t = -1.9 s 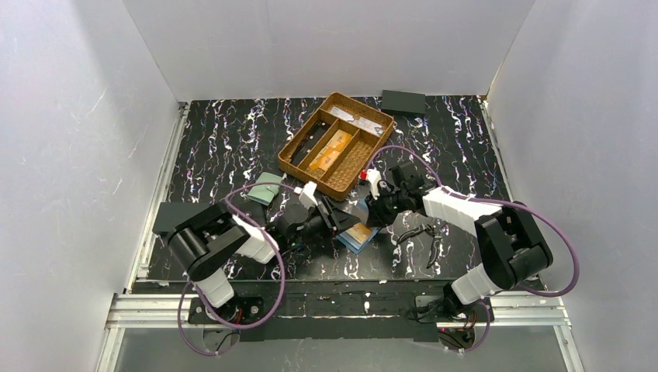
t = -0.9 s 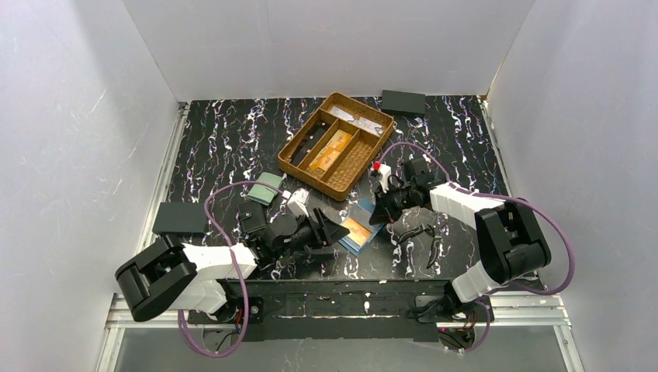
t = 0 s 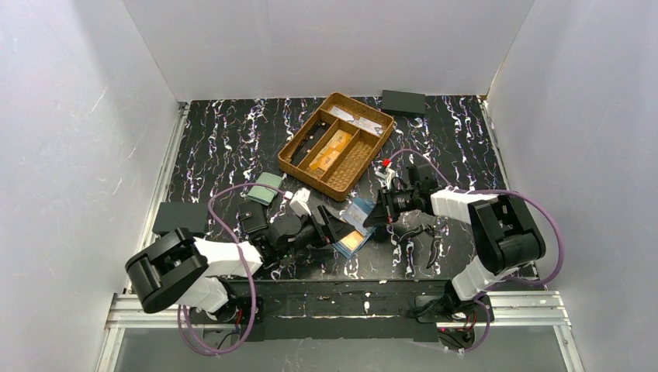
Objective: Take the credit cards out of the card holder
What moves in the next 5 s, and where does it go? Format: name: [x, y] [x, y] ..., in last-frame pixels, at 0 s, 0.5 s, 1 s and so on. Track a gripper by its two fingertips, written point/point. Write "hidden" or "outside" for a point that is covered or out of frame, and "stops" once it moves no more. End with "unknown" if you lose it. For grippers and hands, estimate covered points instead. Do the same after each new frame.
robot's left gripper: [340, 231]/[354, 227] [348, 232]/[359, 226] [350, 231]/[359, 225] [351, 229]/[360, 224] [354, 225]/[361, 219] [354, 221]/[357, 218] [353, 221]/[354, 221] [353, 226]/[354, 225] [354, 229]/[354, 229] stops

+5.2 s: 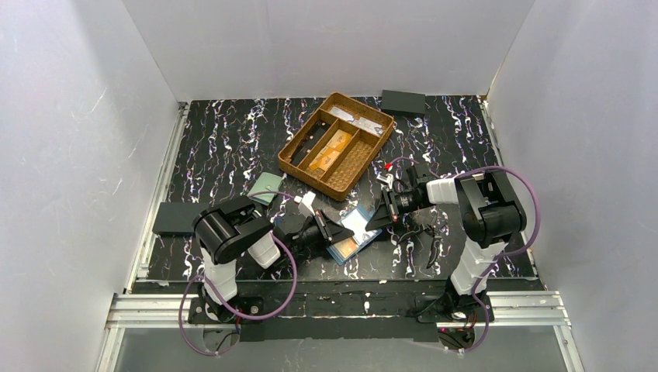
silver credit card: [357, 225] [358, 229] [359, 233] [360, 235] [362, 239] [363, 240] [361, 240] [354, 241] [345, 242] [336, 239] [330, 239]
robot's left gripper: [353, 232]/[353, 232] [350, 236]/[351, 236] [351, 237]/[351, 237] [353, 239]/[354, 239] [354, 240]/[354, 239] [357, 243]/[357, 243] [357, 245]/[357, 244] [354, 245]/[354, 244] [346, 245]/[346, 245] [337, 246]/[338, 246] [329, 244]/[330, 244]
robot's right gripper: [366, 227]/[366, 227] [370, 224]/[370, 224] [370, 224]/[371, 225] [369, 226]/[371, 226] [372, 223]/[378, 218] [369, 232]/[375, 227] [372, 231]/[372, 231] [374, 230]/[374, 230] [377, 229]/[377, 229] [379, 226]/[381, 225] [382, 220]/[388, 214]

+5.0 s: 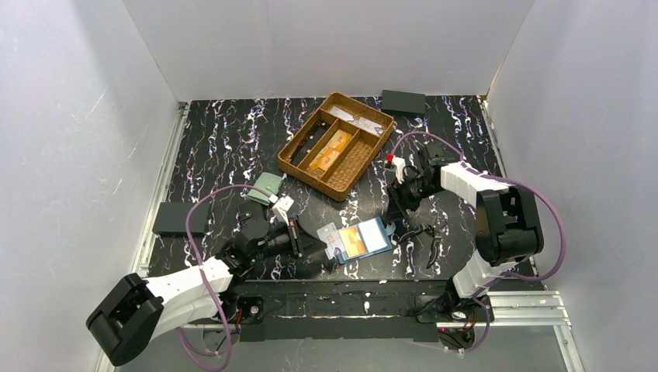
silver credit card: [330, 239] [332, 239] [334, 239] [335, 239] [339, 239] [342, 238] [353, 227] [365, 219] [370, 216] [377, 169] [382, 120]
robot's left gripper: [326, 245]/[326, 245] [327, 243]/[327, 243] [331, 244]/[331, 244] [332, 245]/[333, 245] [335, 245]/[336, 245] [337, 244]/[337, 245] [339, 243]/[339, 243] [357, 226]/[357, 226] [363, 222]/[364, 223] [361, 216]/[367, 218] [299, 178]/[320, 179]
robot's right gripper: [385, 220]/[391, 212] [387, 216]/[395, 206] [387, 215]/[394, 203] [386, 214]/[392, 201] [385, 216]/[390, 201] [385, 217]/[389, 201] [384, 219]/[386, 203] [378, 225]/[378, 211] [375, 220]/[375, 210] [373, 215]/[373, 215] [388, 141]/[388, 141]

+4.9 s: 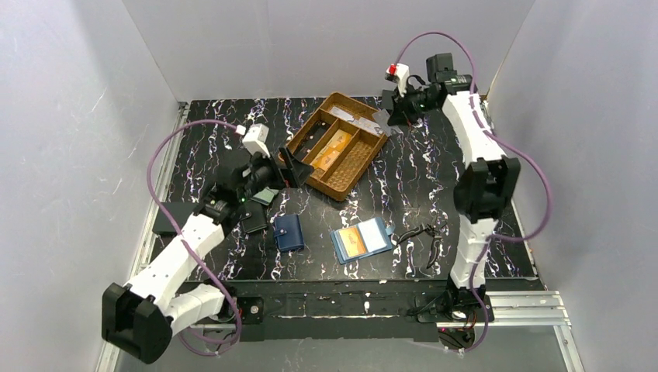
silver credit card: [383, 120] [374, 121] [365, 122] stops
robot's left gripper: [290, 169]/[314, 169] [289, 175]/[313, 175] [287, 178]/[311, 178] [296, 186]/[315, 182] [326, 249]/[349, 251] [335, 248]/[354, 246] [338, 245]/[355, 242] [341, 244]/[357, 240] stops
robot's right gripper: [388, 124]/[388, 124] [379, 113]/[379, 113] [363, 115]/[366, 112] [380, 104]/[390, 97] [385, 221]/[388, 208] [377, 220]/[379, 215] [370, 222]/[372, 219] [370, 224]/[372, 220] stops

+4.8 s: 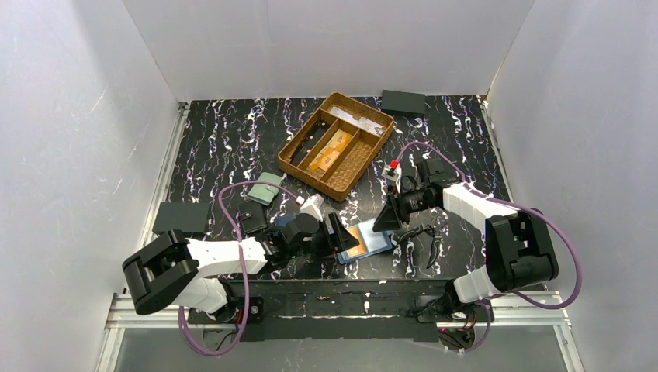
robot's right gripper: [372, 229]/[374, 224] [372, 225]/[374, 219] [370, 225]/[372, 220] [359, 228]/[363, 226] [358, 231]/[363, 229] stops

